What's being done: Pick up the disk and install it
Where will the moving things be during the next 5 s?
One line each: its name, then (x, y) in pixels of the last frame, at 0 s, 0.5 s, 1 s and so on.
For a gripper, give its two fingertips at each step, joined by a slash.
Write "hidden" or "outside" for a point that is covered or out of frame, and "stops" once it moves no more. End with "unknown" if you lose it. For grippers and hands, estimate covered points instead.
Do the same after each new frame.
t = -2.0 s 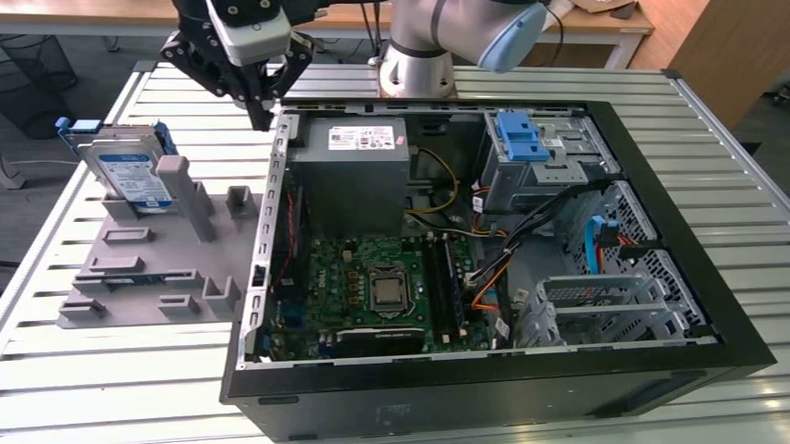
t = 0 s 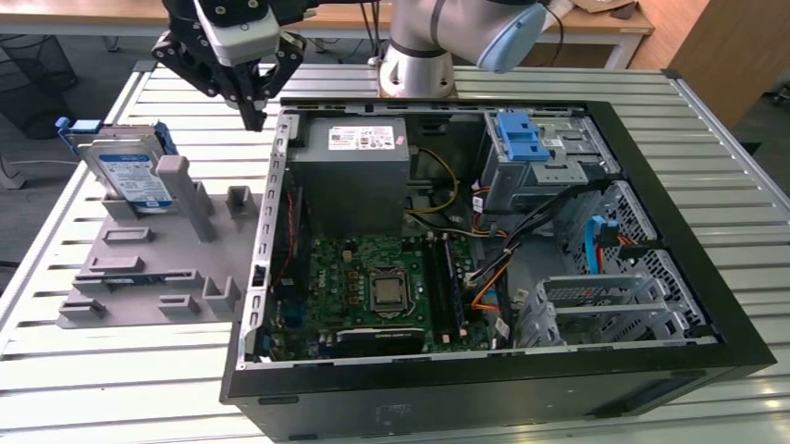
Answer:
black robot gripper: (251, 131)/(257, 131) (251, 131)/(257, 131) (248, 129)/(254, 129) (244, 127)/(251, 127) (232, 126)/(238, 126) (227, 126)/(234, 126) (225, 126)/(231, 126) stops

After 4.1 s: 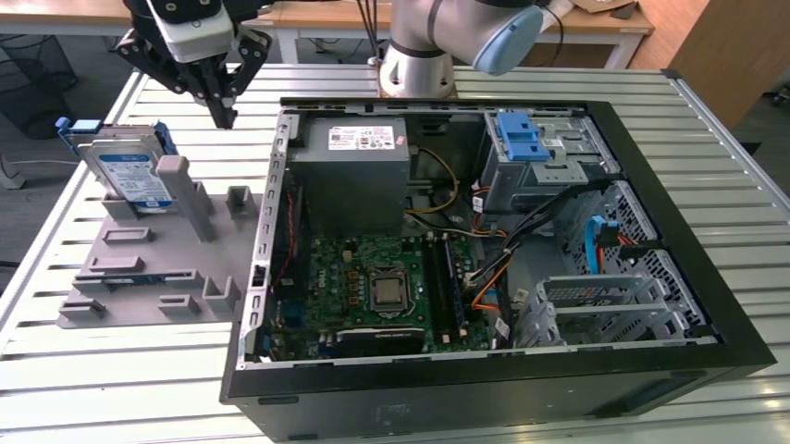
black robot gripper: (221, 127)/(227, 127) (220, 128)/(226, 128) (219, 128)/(225, 128) (219, 128)/(225, 128) (217, 128)/(223, 128) (216, 128)/(222, 128) (215, 129)/(221, 129) (213, 130)/(219, 130) (209, 130)/(216, 130) (205, 130)/(212, 130) (201, 130)/(207, 130)

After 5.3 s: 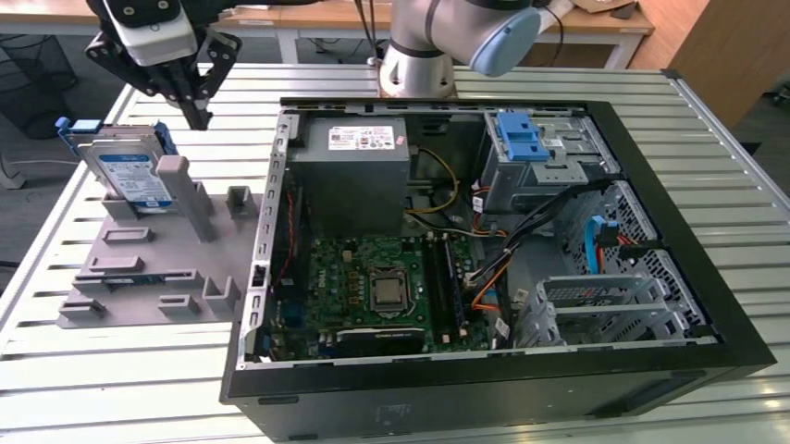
black robot gripper: (196, 130)/(202, 130) (192, 129)/(198, 129) (189, 128)/(195, 128) (188, 128)/(194, 128) (185, 128)/(191, 128) (183, 128)/(189, 128) (183, 128)/(189, 128) (181, 128)/(187, 128) (176, 128)/(182, 128) (169, 128)/(175, 128) (167, 128)/(173, 128)

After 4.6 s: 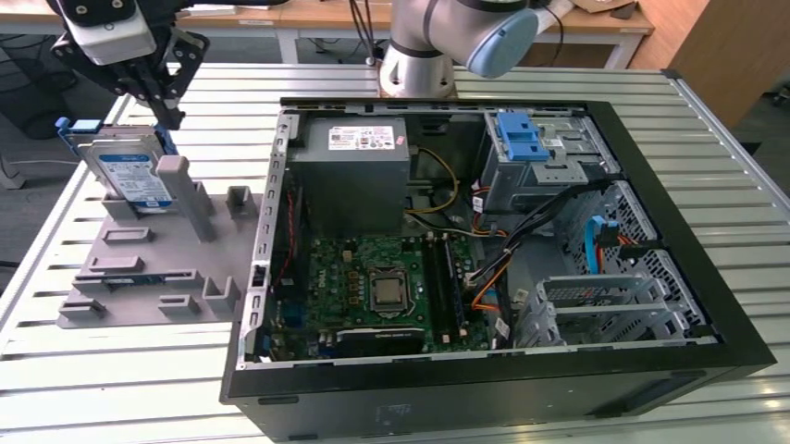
black robot gripper: (168, 128)/(174, 128) (166, 128)/(172, 128) (164, 128)/(171, 128) (163, 128)/(169, 128) (160, 127)/(167, 127) (156, 127)/(162, 127) (156, 127)/(162, 127) (156, 127)/(162, 127) (155, 127)/(161, 127) (153, 127)/(159, 127) (146, 127)/(152, 127)

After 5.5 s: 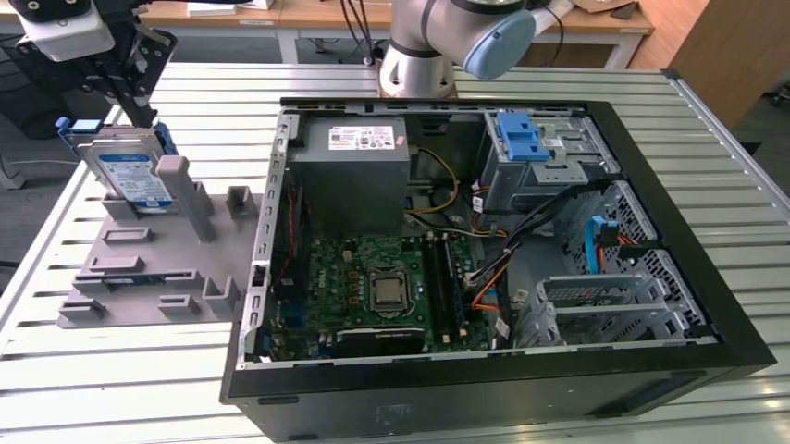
black robot gripper: (140, 127)/(146, 127) (140, 127)/(146, 127) (137, 127)/(144, 127) (132, 126)/(138, 126) (127, 126)/(133, 126) (118, 124)/(124, 124) (108, 123)/(114, 123) (98, 121)/(104, 121) (88, 119)/(94, 119) (79, 118)/(85, 118) (73, 117)/(79, 117)

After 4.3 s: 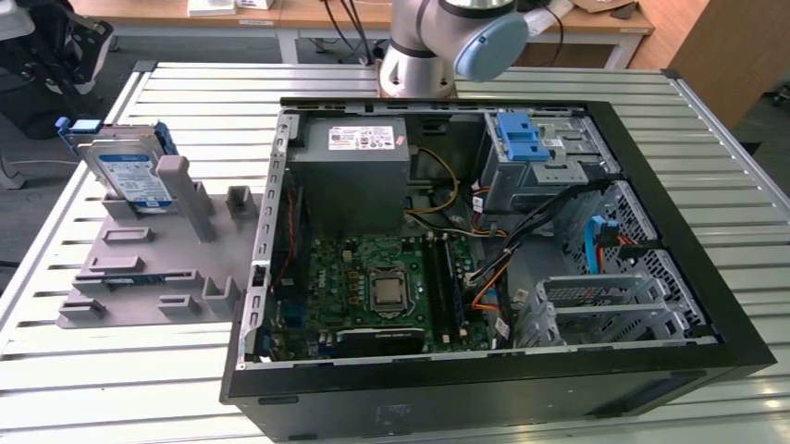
black robot gripper: (81, 118)/(88, 118) (75, 117)/(81, 117) (69, 117)/(75, 117) stops

